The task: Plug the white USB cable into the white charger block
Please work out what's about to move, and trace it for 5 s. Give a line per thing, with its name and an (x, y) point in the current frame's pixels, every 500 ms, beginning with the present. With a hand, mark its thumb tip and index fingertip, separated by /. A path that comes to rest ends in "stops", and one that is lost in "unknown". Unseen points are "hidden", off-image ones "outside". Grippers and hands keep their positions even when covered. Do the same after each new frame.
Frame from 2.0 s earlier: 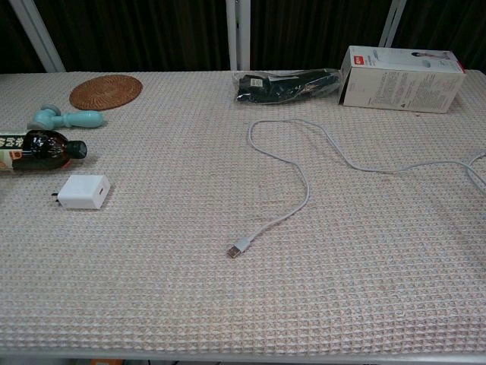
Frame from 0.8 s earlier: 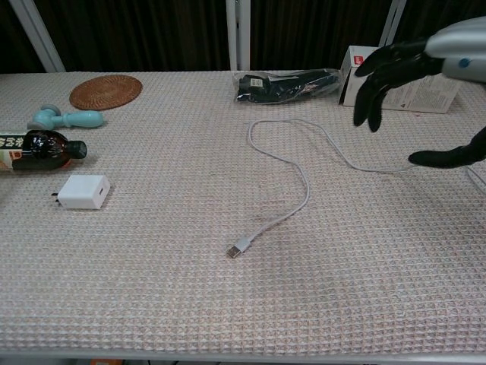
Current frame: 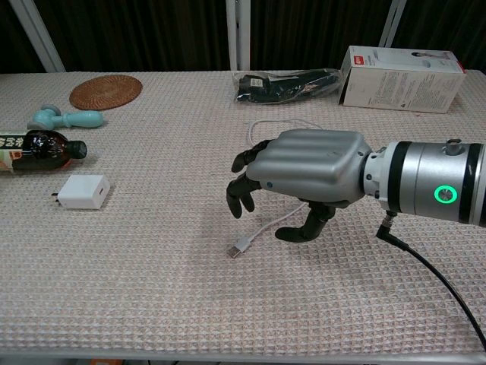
white USB cable: (334, 166) (334, 166) (334, 166) (335, 166) (336, 165) (339, 155) (346, 144) (356, 137) (358, 138) stops
left robot hand: outside outside outside outside outside outside outside (62, 202)/(98, 151) (78, 211)/(100, 168) (77, 209)/(96, 174) (72, 212)/(92, 174)
right robot hand: (278, 233)/(237, 215) (267, 243)/(235, 235) (260, 246)/(234, 240) (258, 250)/(238, 244) (260, 241)/(245, 236) (277, 196)/(263, 187) (309, 131)/(296, 119) (332, 90)/(320, 78) (338, 94)/(327, 81) (345, 95)/(333, 82) (349, 97)/(339, 85)

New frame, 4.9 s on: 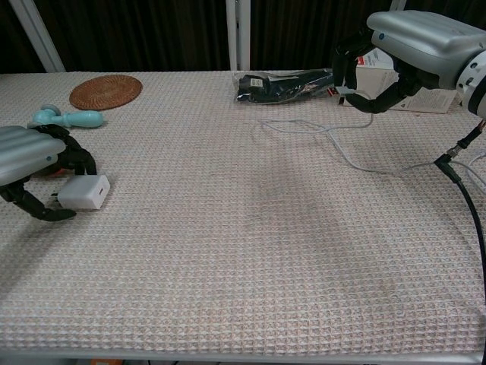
white USB cable: (361, 138) (361, 138) (362, 138) (360, 136) (344, 139) (334, 138) (327, 137) stops
white charger block: (84, 192) (84, 192) (87, 193) (112, 164) (138, 112) (151, 94) (163, 83) (170, 83) (171, 83) (170, 85) (169, 86)
left robot hand: (73, 214)/(93, 174) (66, 206)/(89, 173) (72, 208)/(94, 175) (100, 180)/(115, 146) (127, 129)/(139, 93) (141, 109)/(148, 76) (154, 98)/(158, 66) (162, 98)/(163, 66) stops
right robot hand: (349, 97)/(338, 84) (351, 98)/(342, 85) (353, 97)/(343, 84) (347, 87)/(337, 74) (291, 87)/(281, 75) (248, 86)/(239, 75) (219, 84)/(212, 74) (216, 83)/(209, 73) (215, 85)/(209, 75) (210, 88)/(204, 78) (208, 89)/(201, 79)

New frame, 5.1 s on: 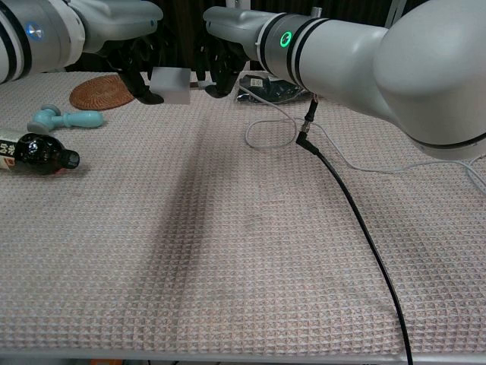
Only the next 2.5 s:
white USB cable: (324, 138) (323, 138) (323, 138) (323, 141) (323, 150) (324, 157)
white charger block: (169, 86) (172, 81) (175, 81) (171, 90) (163, 126) (176, 162)
left robot hand: (161, 100)/(162, 68) (163, 94)/(165, 62) (166, 95)/(166, 63) (161, 104)/(166, 72) (145, 131)/(163, 97) (139, 138)/(164, 89)
right robot hand: (207, 89)/(201, 79) (206, 86)/(201, 76) (204, 87)/(200, 78) (221, 99)/(213, 74) (291, 99)/(280, 48) (361, 94)/(342, 40)

